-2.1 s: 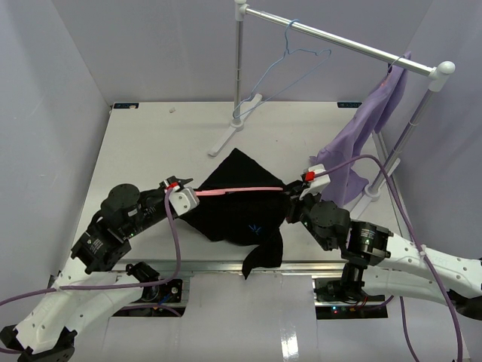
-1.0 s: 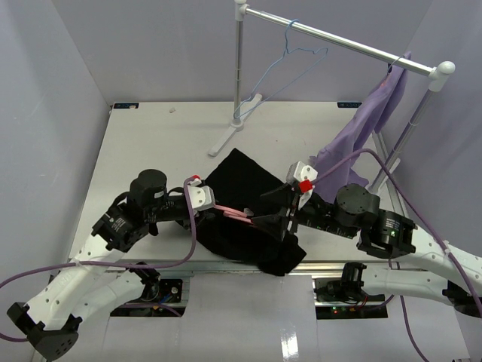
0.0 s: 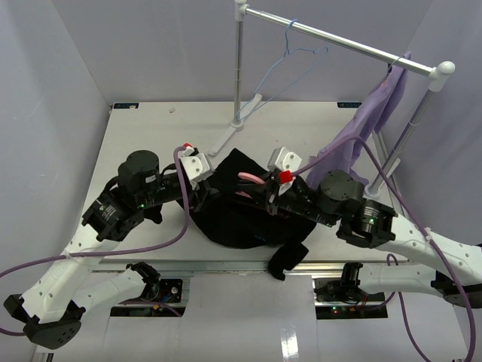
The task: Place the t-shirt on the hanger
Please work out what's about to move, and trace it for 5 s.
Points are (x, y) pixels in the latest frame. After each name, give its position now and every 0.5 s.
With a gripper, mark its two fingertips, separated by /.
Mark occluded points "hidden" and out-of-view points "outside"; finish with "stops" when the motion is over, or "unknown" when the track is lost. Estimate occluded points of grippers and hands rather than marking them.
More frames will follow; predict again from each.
black t-shirt: (242, 210) (244, 210) (247, 211) (252, 213) (257, 215) (262, 217) (269, 218) (277, 220) (279, 223) (277, 223) (274, 223)
pink plastic hanger: (252, 198) (257, 198) (261, 200) (267, 203) (270, 203) (277, 202) (285, 201) (293, 201) (292, 202) (288, 201) (280, 201)
robot's left gripper: (215, 171)/(224, 190) (203, 164)/(216, 186) (201, 165)/(215, 187) (196, 162)/(212, 181) (189, 164)/(206, 184) (183, 177)/(199, 198) (201, 190)/(201, 190) (187, 179)/(187, 179) (178, 178)/(178, 178) (173, 182)/(173, 182) (165, 156)/(189, 176)
robot's right gripper: (238, 184)/(238, 183) (243, 183)/(243, 183) (251, 185)/(252, 185) (256, 189)/(256, 188) (257, 190)/(258, 190) (274, 183)/(274, 183) (279, 184)/(279, 183) (288, 184)/(289, 183) (287, 184)/(288, 183) (285, 183)/(285, 183) (273, 185)/(274, 184)

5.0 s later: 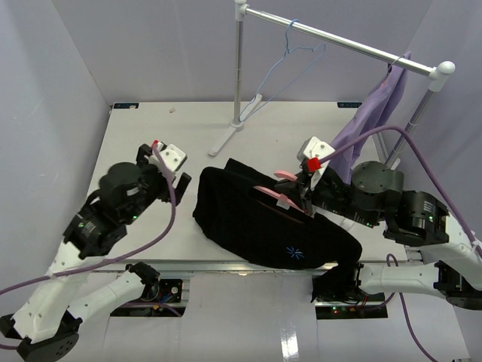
black t-shirt: (274, 223) (265, 225) (256, 223) (255, 223) (250, 223) (249, 223) (250, 223) (259, 217) (267, 207) (262, 175) (275, 155)
pink plastic hanger: (281, 201) (261, 209) (255, 210) (255, 210) (255, 213) (250, 221) (246, 210) (269, 190) (292, 169) (283, 129) (299, 102)
blue wire hanger: (283, 70) (284, 71) (283, 70) (283, 70) (285, 71) (283, 70) (284, 70) (284, 70) (283, 70) (281, 64) (291, 62)
robot's left gripper: (164, 160)/(188, 178) (217, 170)/(221, 199) (222, 195)/(222, 208) (224, 210)/(224, 213) (222, 214)/(222, 217) (216, 219)/(216, 223) (214, 200)/(215, 221) (180, 146)/(207, 164) (163, 149)/(193, 158) (161, 151)/(191, 159) (170, 156)/(198, 164)
robot's right gripper: (275, 184)/(276, 184) (249, 194)/(249, 193) (246, 197)/(246, 196) (246, 199)/(246, 199) (261, 226)/(269, 195) (278, 233)/(285, 205) (278, 224)/(279, 222) (294, 216)/(296, 214) (303, 200)/(305, 199) (272, 168)/(274, 168) (288, 139)/(290, 140)

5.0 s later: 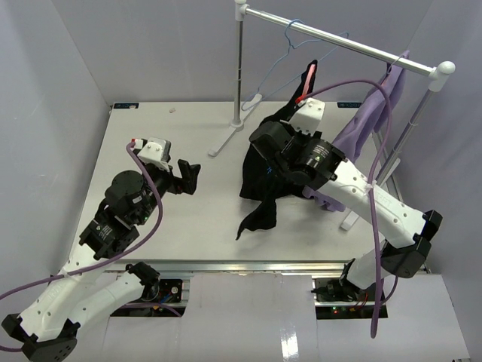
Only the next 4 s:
black t-shirt: (277, 155) (296, 141) (302, 129) (310, 125) (312, 124) (312, 124) (310, 126) (315, 123) (319, 118)
pink plastic hanger: (301, 101) (320, 83) (334, 64) (345, 64) (347, 73) (344, 75) (343, 79) stops
blue wire hanger: (292, 63) (282, 75) (291, 70) (277, 77) (292, 67) (283, 69) (284, 71) stops
robot's left gripper: (170, 156)/(199, 164) (176, 160)/(204, 169) (180, 164)/(207, 174) (185, 165)/(210, 177) (187, 167)/(212, 179) (187, 167)/(212, 180) (186, 166)/(211, 179) (195, 166)/(218, 177) (210, 183)/(228, 195)
robot's right gripper: (290, 138)/(292, 139) (305, 110)/(307, 111) (313, 94)/(315, 95) (323, 92)/(324, 94) (322, 100)/(324, 101) (316, 99)/(323, 104) (300, 84)/(327, 96) (282, 106)/(310, 103) (246, 196)/(264, 178)

